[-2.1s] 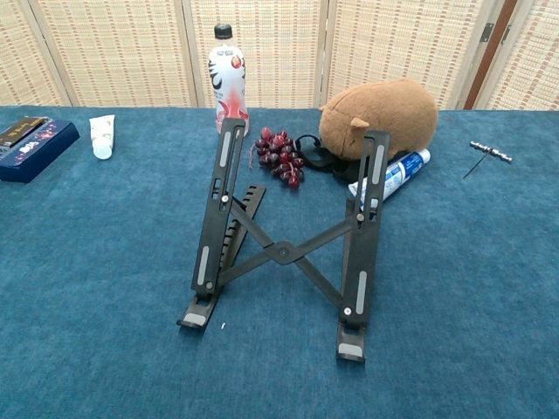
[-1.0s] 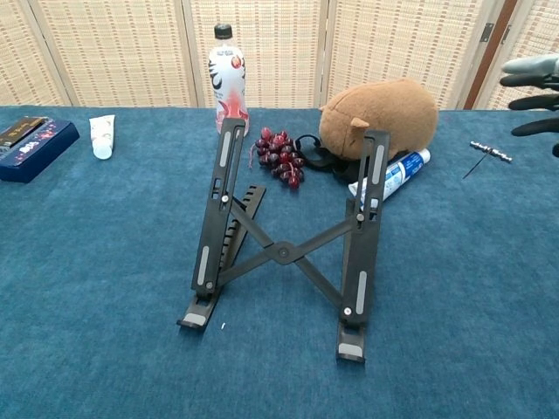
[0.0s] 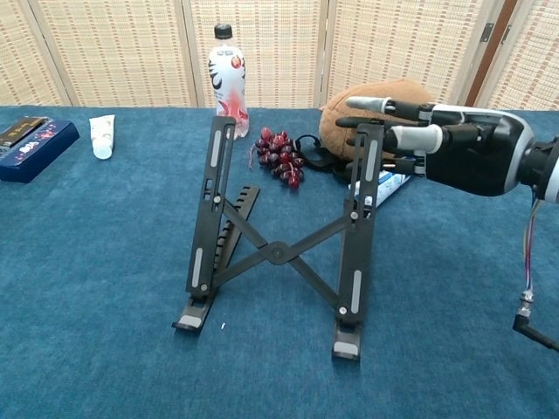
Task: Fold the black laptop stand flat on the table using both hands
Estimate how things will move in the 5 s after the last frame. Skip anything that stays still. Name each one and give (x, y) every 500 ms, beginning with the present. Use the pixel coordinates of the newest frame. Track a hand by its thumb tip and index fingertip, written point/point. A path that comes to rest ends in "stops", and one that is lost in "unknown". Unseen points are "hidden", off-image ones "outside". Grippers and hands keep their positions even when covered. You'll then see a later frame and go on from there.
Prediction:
black laptop stand: (279, 242) (263, 246) (260, 253) (259, 259) (258, 260) stops
left robot hand: outside outside outside outside outside outside outside (25, 263)/(75, 217) (115, 281)/(147, 237) (135, 298)/(177, 257) (134, 300)/(181, 260)
right robot hand: (386, 138)/(347, 102) (442, 171)/(336, 99) (485, 213)/(345, 110) (490, 243)/(354, 127) (448, 276)/(342, 168) (445, 290)/(339, 187) (473, 223)/(363, 129) (522, 114)/(414, 27) (535, 123)/(426, 38) (542, 131)/(434, 48) (541, 150)/(433, 62)

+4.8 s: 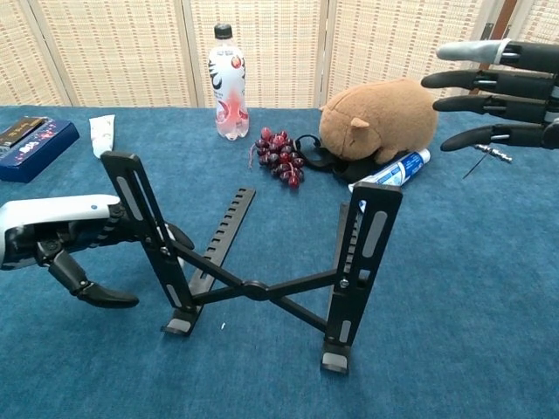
black laptop stand: (258, 264) (256, 264) (256, 264) (259, 256) (266, 260) (270, 271) (270, 271) (270, 271) (270, 271) (270, 271) (275, 271)
left robot hand: (137, 301)/(183, 264) (128, 297)/(177, 250) (93, 238)/(143, 179) (52, 187)/(103, 121) (36, 181)/(88, 114) (61, 200)/(113, 141) (86, 221)/(136, 167) (128, 235)/(172, 186) (162, 239)/(199, 192) (191, 239)/(223, 194) (210, 239)/(238, 195)
right robot hand: (545, 136)/(437, 52) (533, 176)/(424, 81) (483, 245)/(374, 141) (406, 255)/(325, 159) (370, 183)/(330, 93) (416, 189)/(361, 89) (435, 246)/(356, 156) (391, 264)/(313, 182) (371, 276)/(300, 186) (365, 282)/(296, 192) (363, 285)/(293, 194)

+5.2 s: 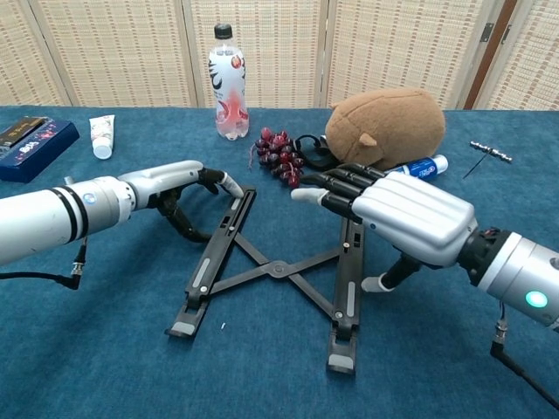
black laptop stand: (278, 271) (274, 271) (266, 264) (261, 264) (254, 270) (253, 274) (253, 274) (253, 274) (249, 271) (242, 268) (241, 267)
left robot hand: (216, 238)/(242, 196) (215, 236)/(241, 194) (218, 236)/(244, 194) (223, 239)/(250, 197) (221, 245)/(250, 201) (202, 237)/(234, 191) (148, 186)/(174, 137) (114, 174)/(136, 124) (109, 175)/(131, 126) (109, 177)/(131, 129) (110, 179)/(131, 130)
right robot hand: (362, 285)/(292, 195) (358, 287)/(284, 202) (337, 279)/(266, 191) (315, 276)/(245, 187) (304, 272)/(233, 182) (306, 273)/(232, 183) (314, 281)/(215, 212) (309, 299)/(201, 259) (292, 300)/(194, 265) (275, 293)/(193, 266) (265, 285)/(205, 269)

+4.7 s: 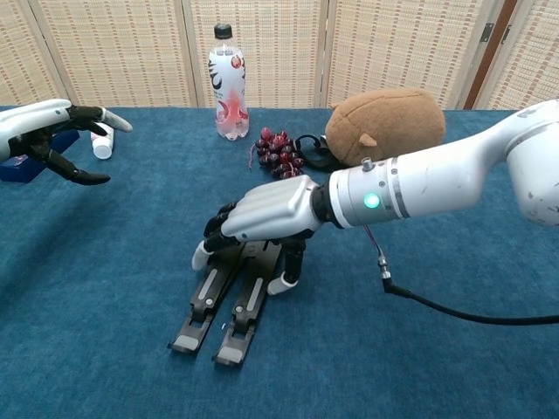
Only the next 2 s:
left robot hand: (110, 178)/(131, 130) (109, 179)/(131, 130) (95, 170)/(119, 117) (36, 150)/(56, 94) outside
right robot hand: (269, 291)/(195, 267) (262, 282)/(212, 271) (327, 225)/(257, 179) (466, 163)/(406, 83) outside

